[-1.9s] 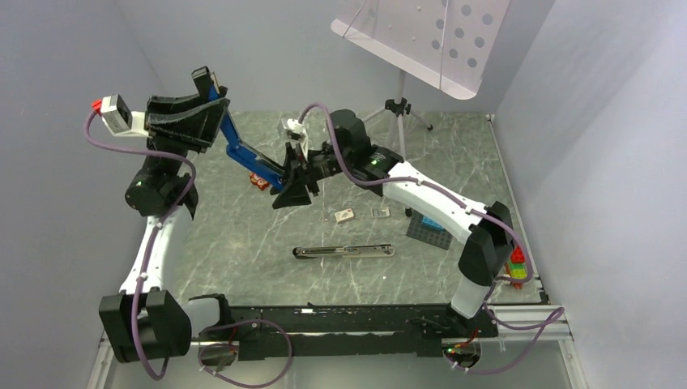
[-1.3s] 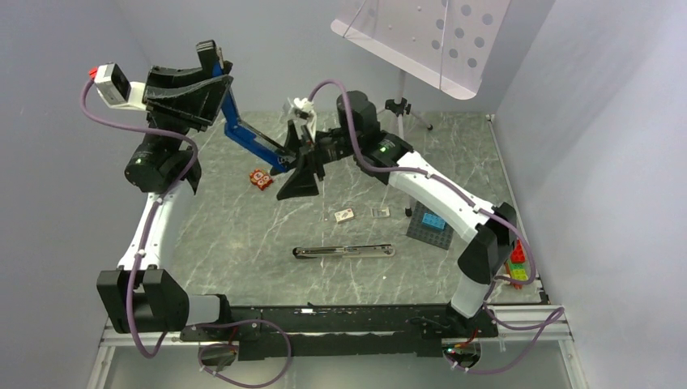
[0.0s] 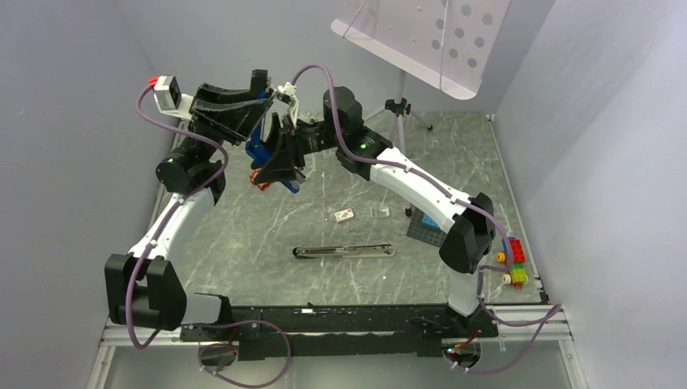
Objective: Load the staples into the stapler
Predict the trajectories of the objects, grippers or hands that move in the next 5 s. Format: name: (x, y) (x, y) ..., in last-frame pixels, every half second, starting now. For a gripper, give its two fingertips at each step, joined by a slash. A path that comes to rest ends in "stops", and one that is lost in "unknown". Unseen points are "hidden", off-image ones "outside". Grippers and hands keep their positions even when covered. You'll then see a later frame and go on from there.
blue stapler: (264, 140) (278, 148) (292, 156) (301, 159) (313, 152) (322, 166) (300, 191) (279, 216) (269, 227) stops
robot's left gripper: (270, 90)/(269, 98) (261, 106)/(262, 112) (274, 126)/(275, 130) (274, 132)/(275, 137) (249, 130)/(252, 139) (216, 138)/(223, 146) (210, 124)/(215, 127) (213, 130)/(219, 131) stops
robot's right gripper: (253, 180)/(250, 168) (282, 175)/(281, 167) (303, 184)/(305, 174) (311, 181)/(313, 171) (324, 174)/(327, 164) (333, 188)/(336, 178) (305, 215)/(304, 205) (291, 236)/(289, 226) (283, 231)/(281, 221) (283, 236)/(281, 222) (281, 228)/(279, 203)

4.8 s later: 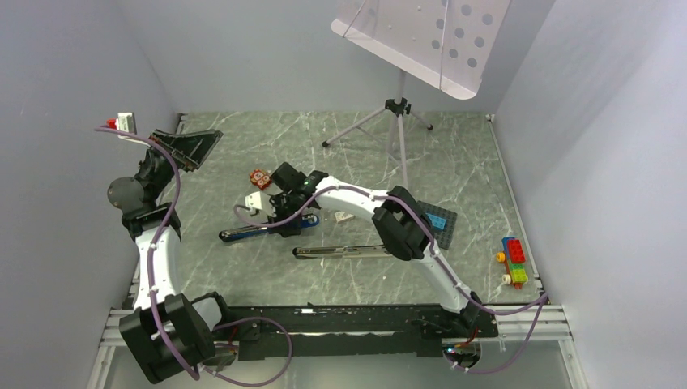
robot's left gripper: (214, 130)/(219, 131) (211, 114)/(231, 109) (227, 156)/(255, 155) (248, 157)/(274, 158) (261, 150)/(284, 145) (269, 153)/(293, 151) stops
robot's right gripper: (284, 237)/(281, 218) (297, 202)/(299, 175) (338, 210)/(339, 187) (373, 199)/(376, 194) (387, 210)/(389, 209) (382, 212)/(385, 211) stops

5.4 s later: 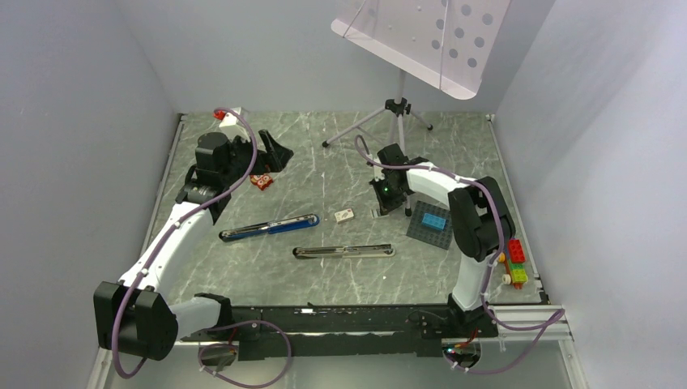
robot's left gripper: (266, 153)/(291, 151) (267, 153)/(292, 152) (267, 153)/(292, 152) (267, 153)/(292, 152) (268, 153)/(293, 152) (302, 163)/(320, 163) (345, 194)/(357, 190) (367, 208)/(376, 201) (372, 209)/(377, 204) (374, 207)/(378, 204) (376, 205)/(378, 203)

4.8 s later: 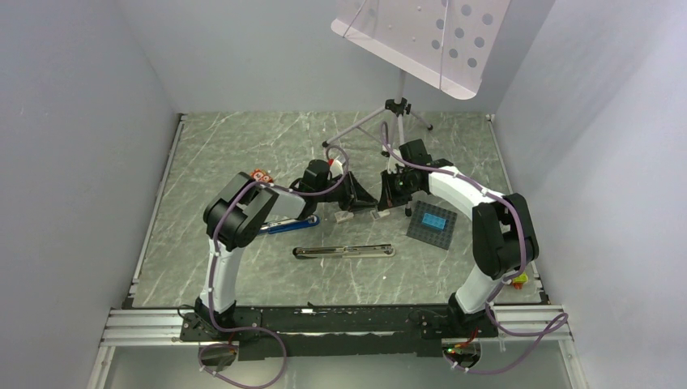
silver staple strip: (378, 210) (378, 210) (378, 210) (378, 210) (377, 210) (366, 205) (356, 201) (352, 203) stops
robot's left gripper: (376, 205)/(378, 202) (376, 206)/(378, 203) (376, 207)/(377, 205) (376, 206)/(377, 206) (375, 208)/(375, 207) (362, 194)/(363, 194) (352, 202)/(353, 202) stops
robot's right gripper: (379, 208)/(379, 208) (379, 208)/(379, 208) (379, 207)/(379, 207) (379, 207)/(380, 207) (380, 207)/(382, 207) (376, 209)/(384, 205) (362, 209)/(369, 202) (354, 201)/(357, 197) (353, 203)/(356, 200) (350, 206)/(352, 204) (349, 205)/(351, 204)

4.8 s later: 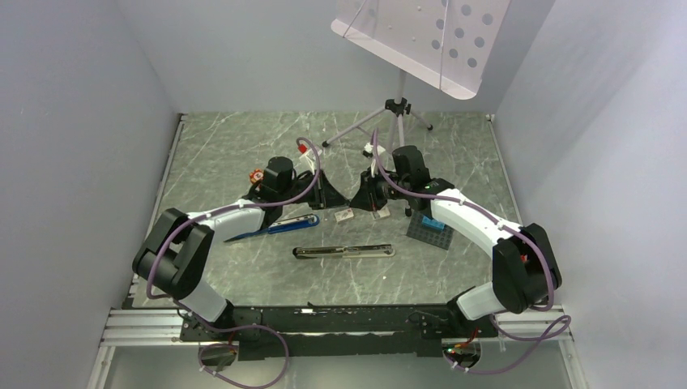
silver staple strip: (349, 204) (349, 205) (349, 205) (348, 205) (347, 206) (343, 194) (338, 192) stops
robot's left gripper: (349, 202)/(349, 202) (348, 203)/(348, 203) (348, 203)/(348, 203) (347, 203)/(348, 203) (338, 198)/(344, 198) (290, 149)/(309, 174) (313, 166)/(316, 200) (331, 183)/(331, 203) (334, 183)/(334, 201) (337, 187)/(337, 197) (337, 187)/(337, 192)
robot's right gripper: (349, 204)/(351, 203) (350, 207)/(351, 205) (349, 207)/(350, 206) (349, 206)/(349, 206) (349, 207)/(349, 207) (343, 196)/(343, 196) (335, 197)/(335, 197) stops

